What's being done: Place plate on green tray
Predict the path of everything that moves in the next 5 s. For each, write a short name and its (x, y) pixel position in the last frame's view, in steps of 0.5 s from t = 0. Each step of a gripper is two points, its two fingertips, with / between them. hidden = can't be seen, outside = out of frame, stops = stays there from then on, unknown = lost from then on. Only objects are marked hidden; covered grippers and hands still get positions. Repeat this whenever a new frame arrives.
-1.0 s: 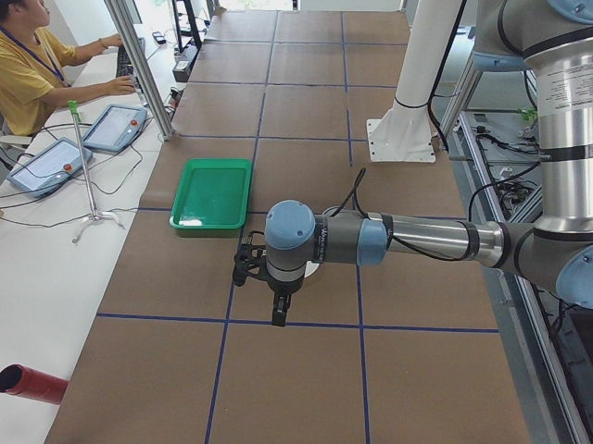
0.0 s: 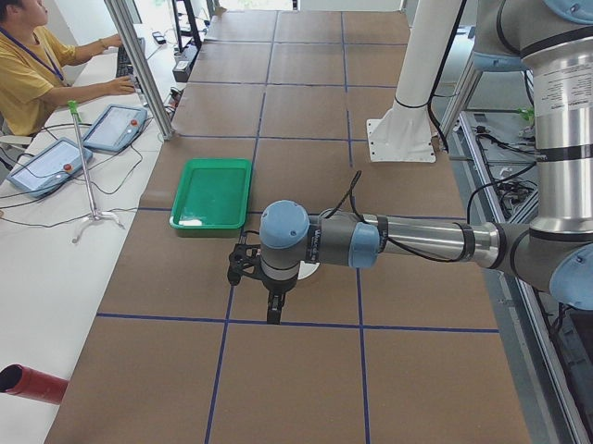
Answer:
white plate with yellow utensil: (294, 256) (294, 256) (294, 256) (294, 256) (294, 256) (295, 254) (294, 246) (290, 231) (287, 221) hidden hidden
black robot gripper: (273, 324)/(275, 317) (275, 307)/(277, 301) (283, 302)/(284, 296) (291, 298)/(292, 292) (293, 296)/(294, 290) (297, 290)/(297, 285) (294, 280)/(294, 275) (287, 266)/(287, 262) (268, 250)/(268, 246) (226, 229)/(227, 224) (202, 215)/(203, 210)

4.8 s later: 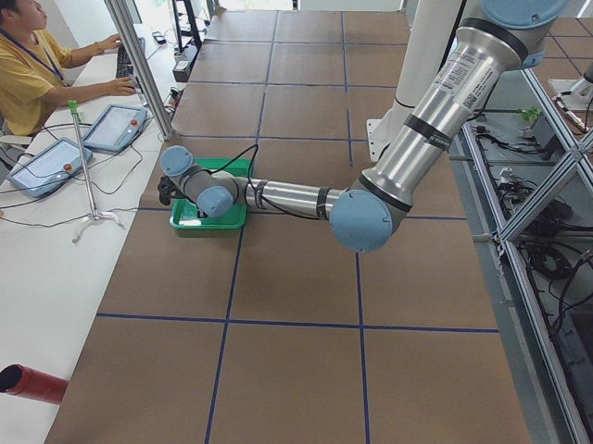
black robot gripper: (202, 216)/(203, 212) (203, 213)/(203, 208) (203, 213)/(204, 209) (205, 223)/(206, 217) (207, 239)/(208, 233) (214, 288)/(216, 281) (225, 318)/(227, 311) (238, 331)/(241, 324) (250, 344)/(253, 336) (246, 338)/(249, 331) (245, 336)/(248, 328)

